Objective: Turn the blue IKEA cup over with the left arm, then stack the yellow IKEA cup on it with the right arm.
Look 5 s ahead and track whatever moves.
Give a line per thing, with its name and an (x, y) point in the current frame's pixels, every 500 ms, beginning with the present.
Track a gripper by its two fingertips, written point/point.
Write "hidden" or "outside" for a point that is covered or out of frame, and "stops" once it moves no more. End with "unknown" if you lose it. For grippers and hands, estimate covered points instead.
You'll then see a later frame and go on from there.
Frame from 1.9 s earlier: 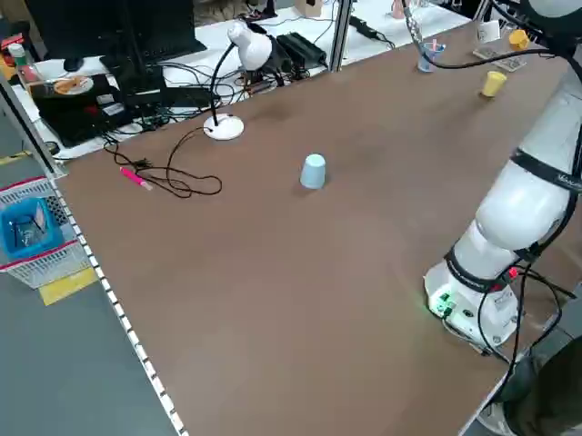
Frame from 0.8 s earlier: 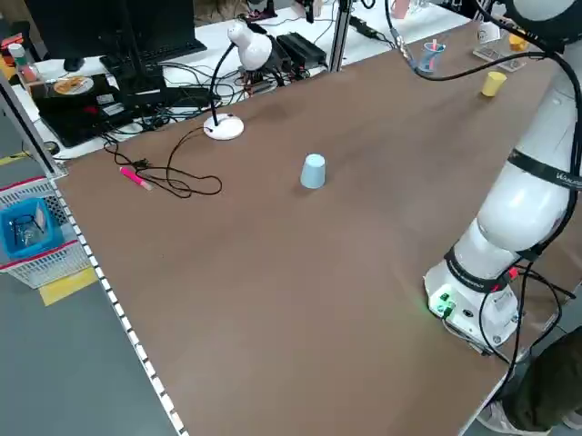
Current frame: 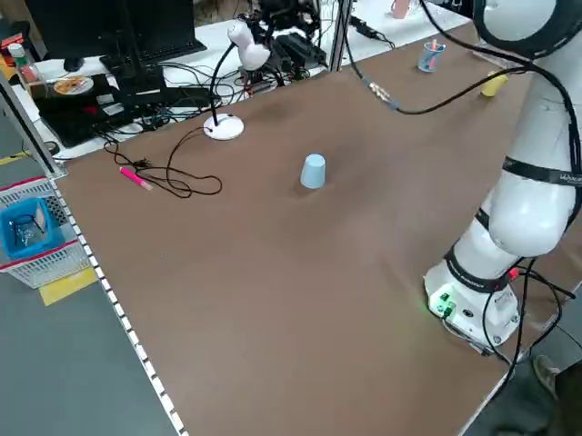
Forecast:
light blue plastic cup: (313, 172) (313, 172) (313, 172) (313, 172) (313, 171) (314, 171) (315, 170) (316, 166) (317, 163) (318, 159) (318, 127)
left gripper: (268, 38)/(309, 43) (272, 66)/(306, 79) (276, 94)/(303, 115) (283, 129)/(308, 150) (289, 147)/(312, 167) (295, 153)/(316, 172) (301, 160)/(319, 177) (304, 157)/(323, 173) (306, 155)/(326, 170) (309, 153)/(330, 166) (308, 119)/(329, 135)

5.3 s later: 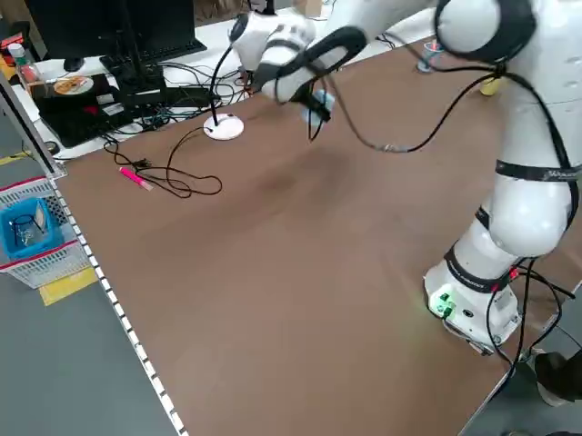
light blue plastic cup: (317, 107) (348, 81) (379, 54) (403, 60) (423, 89) (438, 110) (442, 119) (439, 121) stops
yellow plastic cup: (492, 83) (494, 78) (496, 73) (495, 69) (491, 66) (489, 64) (488, 62) (486, 60) (483, 59) (472, 61) (459, 63)
left gripper: (307, 99)/(328, 116) (341, 71)/(354, 92) (375, 42)/(381, 67) (401, 49)/(402, 72) (423, 78)/(419, 97) (438, 101)/(432, 116) (441, 108)/(436, 123) (441, 102)/(439, 119) (440, 97)/(441, 114) (419, 71)/(426, 92) (394, 41)/(406, 66)
right gripper: (497, 74)/(501, 76) (499, 69)/(503, 71) (500, 64)/(504, 66) (499, 59)/(503, 61) (496, 55)/(500, 57) (494, 53)/(498, 54) (493, 52)/(497, 54) (491, 51)/(494, 53) (488, 49)/(492, 51) (477, 51)/(481, 53) (464, 53)/(468, 55)

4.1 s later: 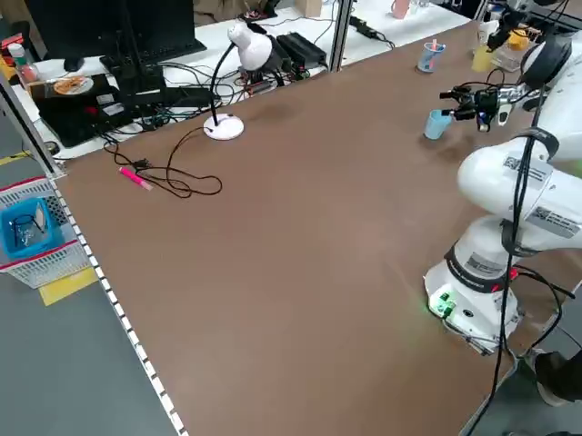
yellow plastic cup: (483, 59) (470, 61) (456, 63) (443, 65) (444, 78) (445, 87) (445, 93) (445, 99) (442, 107) (439, 114) (438, 119)
left gripper: (440, 95)/(442, 113) (414, 65)/(422, 87) (389, 35)/(403, 61) (363, 5)/(383, 35) (335, 2)/(365, 14) outside outside outside outside outside outside
right gripper: (487, 49)/(491, 51) (474, 51)/(478, 53) (461, 54)/(465, 56) (448, 56)/(452, 58) (450, 68)/(454, 70) (451, 77)/(455, 78) (451, 83)/(455, 85) (451, 90)/(455, 92) (449, 95)/(454, 97) (445, 98)/(453, 99) (440, 90)/(459, 89)

